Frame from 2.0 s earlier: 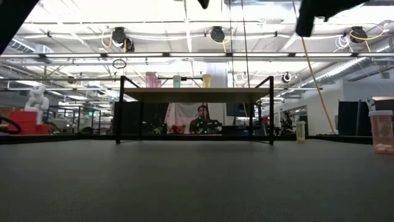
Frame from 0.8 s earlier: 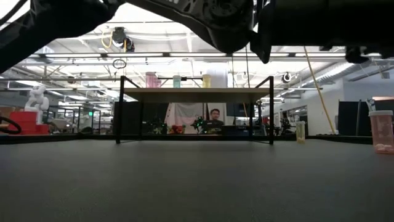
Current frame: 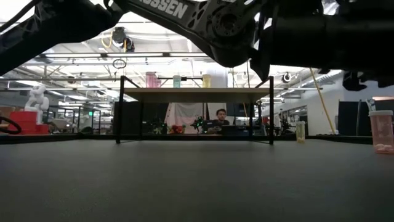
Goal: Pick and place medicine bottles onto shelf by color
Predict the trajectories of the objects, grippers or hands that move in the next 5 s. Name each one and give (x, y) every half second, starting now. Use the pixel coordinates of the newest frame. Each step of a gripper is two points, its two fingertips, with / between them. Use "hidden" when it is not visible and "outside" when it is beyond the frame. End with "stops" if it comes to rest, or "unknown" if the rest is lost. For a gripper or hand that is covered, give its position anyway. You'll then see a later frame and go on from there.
left gripper: outside outside (382, 4)/(379, 0) outside (210, 15)/(207, 12) outside outside outside outside outside outside

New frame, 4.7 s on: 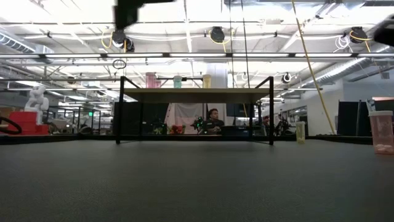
blue medicine bottle: hidden hidden hidden (181, 59) (176, 75) (177, 79) (172, 74) (169, 67) (174, 75) (179, 81) (180, 80)
left gripper: outside outside outside (122, 49)/(130, 38) (132, 54)/(138, 43) (132, 56)/(137, 45) (123, 56)/(129, 44) (110, 52)/(115, 41) stops
right gripper: outside outside outside (180, 52)/(184, 55) (173, 68)/(178, 70) (174, 71)/(180, 74) (170, 66)/(175, 70) (167, 60)/(173, 65) (172, 69)/(179, 73) (176, 76)/(184, 79) (176, 72)/(184, 74)

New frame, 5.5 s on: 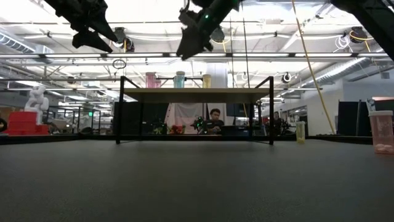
left gripper: (113, 52)/(118, 41) (118, 58)/(124, 47) (132, 63)/(137, 52) (138, 65)/(143, 54) (138, 65)/(143, 54) (139, 65)/(143, 53) (138, 65)/(143, 54) (135, 63)/(140, 52) (148, 28)/(151, 16) (153, 14)/(154, 1) outside
right gripper: (177, 55)/(183, 60) (179, 66)/(182, 70) (190, 79)/(193, 81) (188, 85)/(192, 87) (186, 84)/(188, 86) (185, 81)/(187, 84) (183, 86)/(186, 87) (184, 78)/(187, 79) (191, 18)/(193, 20) (207, 4)/(208, 6) outside

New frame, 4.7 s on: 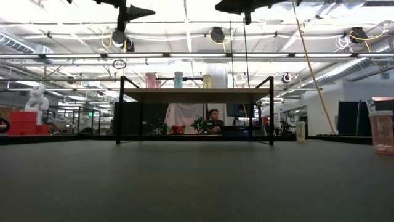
left gripper: (155, 12)/(154, 0) outside outside outside outside (73, 49)/(65, 26) outside (161, 28)/(161, 4) (174, 30)/(176, 7) (183, 34)/(188, 13) (179, 42)/(185, 23)
right gripper: (215, 7)/(216, 9) outside outside outside (183, 13)/(186, 17) (198, 20)/(201, 39) (294, 6)/(321, 49) (336, 39)/(344, 43) (311, 78)/(322, 82) (291, 111)/(305, 114) (293, 120)/(307, 120)

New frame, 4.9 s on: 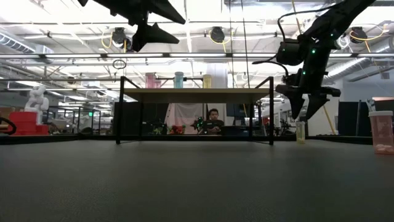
yellow medicine bottle: (300, 133) (300, 133) (301, 132) (305, 121) (297, 78) (244, 46) (215, 64) (208, 77) (208, 80) stops
left gripper: (179, 41)/(185, 22) (178, 43)/(184, 24) (176, 46)/(183, 27) (175, 52)/(182, 36) (171, 58)/(180, 45) (165, 62)/(170, 52) (151, 68)/(157, 61) (147, 71)/(153, 64) stops
right gripper: (294, 119)/(307, 119) (291, 125)/(304, 124) (296, 124)/(304, 123) (301, 113)/(310, 112) (293, 69)/(302, 67) (242, 37)/(250, 38) (212, 56)/(221, 56) (203, 70)/(211, 69) (203, 74)/(212, 72) (206, 69)/(214, 68) (207, 54)/(215, 57)

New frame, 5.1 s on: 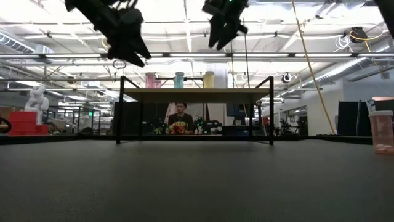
left gripper: (143, 66)/(150, 58) (113, 34)/(119, 20) (47, 42)/(69, 11) outside outside outside (0, 98)/(16, 86) (0, 96)/(15, 83) (0, 95)/(16, 83) (0, 94)/(15, 82) (0, 97)/(16, 87)
right gripper: (210, 47)/(218, 50) (208, 4)/(211, 6) outside outside outside (101, 3)/(126, 28) (96, 11)/(119, 36) (96, 14)/(120, 38) (97, 15)/(121, 40) (96, 12)/(120, 39) (97, 9)/(120, 33)

